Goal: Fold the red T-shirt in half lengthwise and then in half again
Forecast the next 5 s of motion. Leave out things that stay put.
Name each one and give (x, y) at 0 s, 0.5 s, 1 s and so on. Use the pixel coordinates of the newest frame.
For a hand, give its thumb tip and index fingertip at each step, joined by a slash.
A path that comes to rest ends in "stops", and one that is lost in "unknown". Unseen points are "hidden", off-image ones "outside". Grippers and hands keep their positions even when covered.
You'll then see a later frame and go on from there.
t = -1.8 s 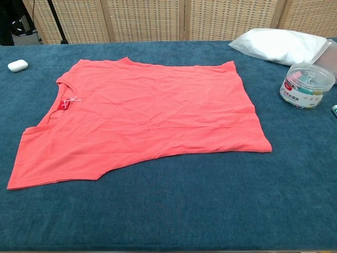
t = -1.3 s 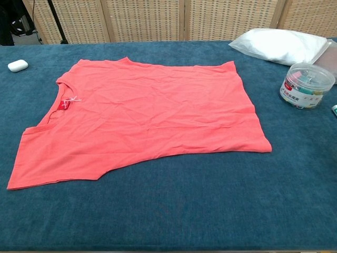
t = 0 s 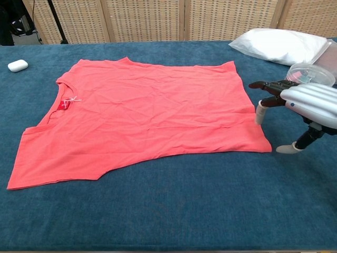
left robot hand: outside outside outside outside (0, 145)/(15, 105) (0, 172)/(26, 138) (3, 185)/(31, 153) (6, 191)/(35, 162) (16, 188)/(37, 170) (18, 183)/(25, 177) (15, 179)/(18, 177)
right robot hand: (277, 150)/(258, 123) (271, 149)/(255, 130) (265, 145)/(255, 135) (263, 143)/(259, 138) (263, 141)/(259, 135) (264, 138)/(260, 133) (264, 137)/(260, 132) stops

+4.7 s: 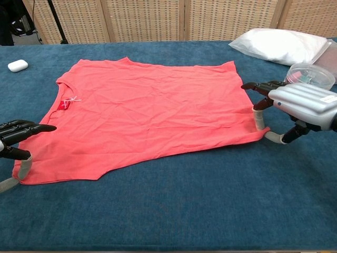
red T-shirt: (141, 116) (140, 116) (136, 123) (135, 132) (137, 150) (140, 169) (138, 157) (146, 132) (148, 123) (143, 120) (142, 119)
left robot hand: (18, 180)/(21, 178) (13, 179)/(15, 177) (4, 181)/(5, 178) (0, 184)/(0, 180) (0, 210)/(0, 206) (0, 235)/(0, 230) (0, 168)/(0, 163) (9, 100)/(11, 98) (34, 80)/(35, 77) (41, 79)/(42, 76) (51, 73)/(52, 70)
right robot hand: (264, 134)/(261, 129) (262, 135)/(261, 130) (269, 140)/(266, 135) (285, 151)/(281, 145) (302, 179)/(298, 173) (320, 212)/(315, 208) (305, 165)/(300, 159) (295, 111)/(293, 105) (282, 103)/(281, 98) (264, 98)/(263, 93) (260, 98)/(256, 86)

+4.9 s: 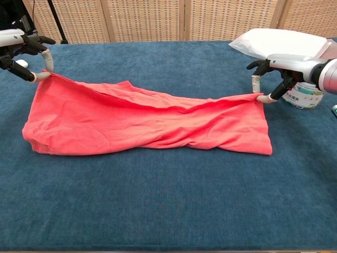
left robot hand: (50, 74)/(51, 71) (55, 70)/(56, 67) (54, 68)/(54, 65) (63, 74)/(64, 71) (63, 71)/(72, 66) (45, 83)/(53, 82) (28, 97)/(34, 101) (35, 109)/(42, 106) (40, 116)/(48, 108) (45, 116)/(52, 109) (47, 114)/(52, 109)
right robot hand: (257, 98)/(256, 93) (270, 96)/(254, 55) (312, 87)/(289, 29) (322, 91)/(300, 32) (326, 91)/(303, 31) (325, 92)/(302, 31) (323, 92)/(300, 31) (326, 90)/(303, 29) (326, 89)/(304, 28) (326, 89)/(305, 27) (328, 87)/(306, 25)

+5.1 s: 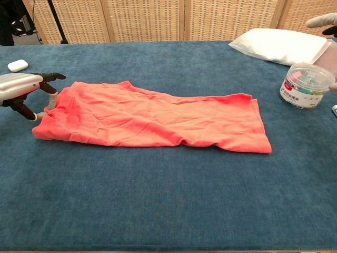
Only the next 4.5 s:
red T-shirt: (148, 117) (147, 117) (103, 116) (64, 117) (75, 113) (94, 108) (117, 116) (122, 119) stops
left robot hand: (47, 113)/(51, 109) (44, 108)/(47, 104) (1, 106)/(4, 102) (0, 103)/(0, 99) (4, 74)/(7, 70) (64, 63)/(69, 58) (141, 83)/(146, 78) (174, 100)/(184, 92) (139, 92)/(156, 56) (118, 87)/(138, 35)
right robot hand: (329, 86)/(306, 24) (328, 84)/(305, 25) (327, 85)/(304, 27) (325, 87)/(303, 29) (330, 81)/(308, 22) (332, 79)/(310, 19) (335, 77)/(312, 17) (336, 78)/(314, 17) (336, 76)/(317, 15) (336, 75)/(318, 14)

